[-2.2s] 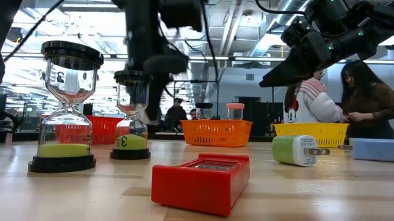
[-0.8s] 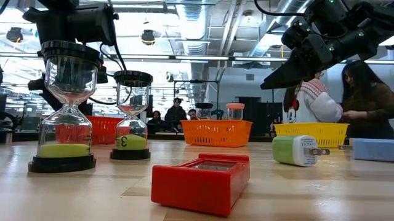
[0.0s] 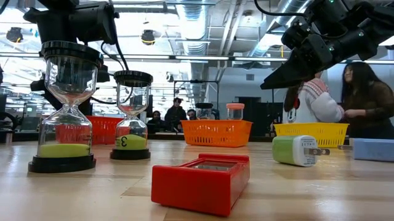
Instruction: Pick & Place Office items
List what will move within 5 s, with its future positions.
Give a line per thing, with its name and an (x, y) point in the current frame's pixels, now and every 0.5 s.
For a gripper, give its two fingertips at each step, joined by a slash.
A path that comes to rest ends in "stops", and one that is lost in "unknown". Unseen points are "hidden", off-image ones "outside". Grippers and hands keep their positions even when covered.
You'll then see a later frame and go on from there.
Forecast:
robot's left gripper: (74, 124)/(84, 124) (112, 97)/(119, 93) (133, 68)/(135, 60) (134, 64)/(135, 56) (136, 62)/(135, 55) (136, 54)/(135, 46) (126, 57)/(125, 49) (128, 54)/(128, 45) stops
robot's right gripper: (264, 82)/(261, 87) (261, 69)/(257, 76) (261, 51)/(255, 62) (257, 26)/(251, 39) (244, 2)/(236, 20) (149, 14)/(146, 33) (111, 28)/(109, 47) (112, 43)/(109, 64) (116, 59)/(115, 77) (121, 74)/(119, 88) (123, 77)/(121, 91)

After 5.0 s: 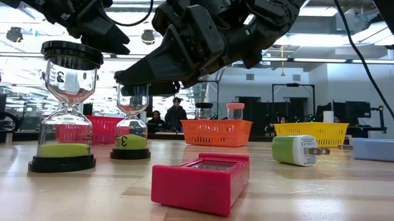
black-capped hourglass with green sand: (132, 115) (133, 115) (147, 118) (183, 115) (215, 98) (210, 107) (205, 117) (203, 123) (207, 123) stops
black-capped hourglass: (204, 123) (204, 123) (204, 123) (204, 123) (205, 123) (212, 123) (219, 123) (224, 123) stops
robot's left gripper: (129, 52)/(129, 43) (130, 52)/(129, 42) (130, 52)/(129, 42) (130, 52)/(129, 43) (130, 52)/(129, 43) (130, 51)/(130, 41) (131, 50)/(130, 40) (131, 49)/(131, 39) (132, 49)/(131, 38) (132, 48)/(131, 38) (130, 44)/(128, 33)
robot's right gripper: (123, 77)/(121, 91) (125, 83)/(124, 93) (137, 93)/(135, 101) (177, 91)/(172, 98) (216, 76)/(212, 82) (224, 92)/(221, 95) (218, 108)/(215, 110) (208, 102)/(207, 103) (211, 84)/(210, 87) (238, 45)/(232, 53) (299, 24)/(289, 40)

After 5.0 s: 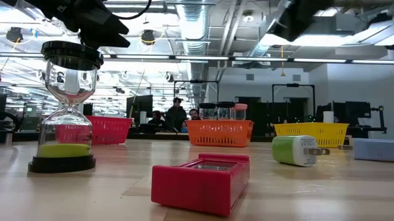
red rectangular box: (201, 184) (201, 184) (201, 184) (201, 184) (201, 184) (201, 184) (217, 179) (236, 172) (231, 168) (214, 167) (210, 167)
robot's left gripper: (130, 44)/(128, 33) (130, 43)/(128, 31) (130, 42)/(129, 31) (132, 41)/(131, 29) (134, 41)/(133, 29) (134, 39)/(132, 27) stops
robot's right gripper: (299, 24)/(289, 40) (370, 75)/(368, 81) (357, 62)/(352, 74) (295, 22)/(282, 40) (244, 31)/(205, 50) (209, 115)/(148, 124) (237, 174)/(163, 157) (265, 84)/(192, 86) (266, 161)/(199, 148) (240, 159)/(187, 149) (235, 166)/(193, 159)

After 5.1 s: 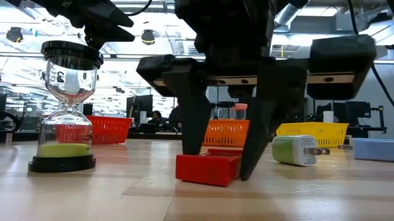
red rectangular box: (209, 168) (204, 166) (218, 157) (240, 143) (266, 118) (292, 100) (306, 105) (307, 116) (307, 125) hidden hidden
robot's right gripper: (241, 174)/(193, 165) (225, 169)/(197, 164) (232, 163)/(208, 160) (242, 139)/(227, 139) (273, 124)/(262, 126) (292, 94)/(284, 96) (314, 104)/(308, 104) (307, 121)/(303, 120) (306, 128)/(302, 126) (314, 116)/(309, 115) (315, 77)/(312, 78)

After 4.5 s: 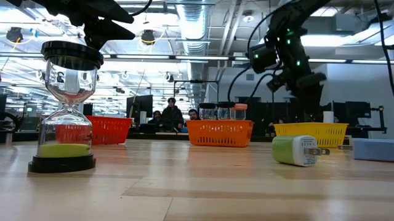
green and white USB charger: (296, 150) (296, 150) (296, 150) (296, 150) (296, 150) (296, 150) (296, 150) (296, 150) (295, 150) (288, 150) (268, 117)
robot's right gripper: (314, 116)/(309, 115) (315, 77)/(312, 78) (322, 43)/(321, 56) (292, 62)/(301, 81) (285, 89)/(297, 106) (301, 96)/(304, 124) (301, 97)/(316, 118) (287, 109)/(306, 126) (278, 144)/(297, 158) (293, 169)/(303, 178) (277, 143)/(282, 155)

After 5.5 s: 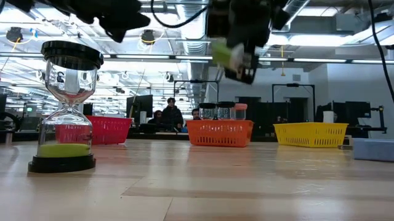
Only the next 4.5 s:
green and white USB charger: (229, 56) (223, 37) (211, 27) (205, 21) (204, 17) (203, 13) stops
robot's left gripper: (150, 22)/(142, 9) (178, 9)/(172, 2) (196, 8)/(188, 2) (207, 23)/(198, 25) (213, 5)/(202, 6) (211, 14)/(204, 15) (211, 13)/(205, 14) (211, 13)/(206, 14) (211, 18)/(206, 18) (206, 15)/(201, 14)
robot's right gripper: (229, 49)/(227, 68) (225, 31)/(222, 51) (211, 16)/(208, 37) (205, 9)/(202, 29) (205, 4)/(203, 25) (204, 1)/(201, 21) (203, 1)/(200, 23) (203, 2)/(200, 24) (206, 6)/(202, 28) (207, 6)/(204, 27)

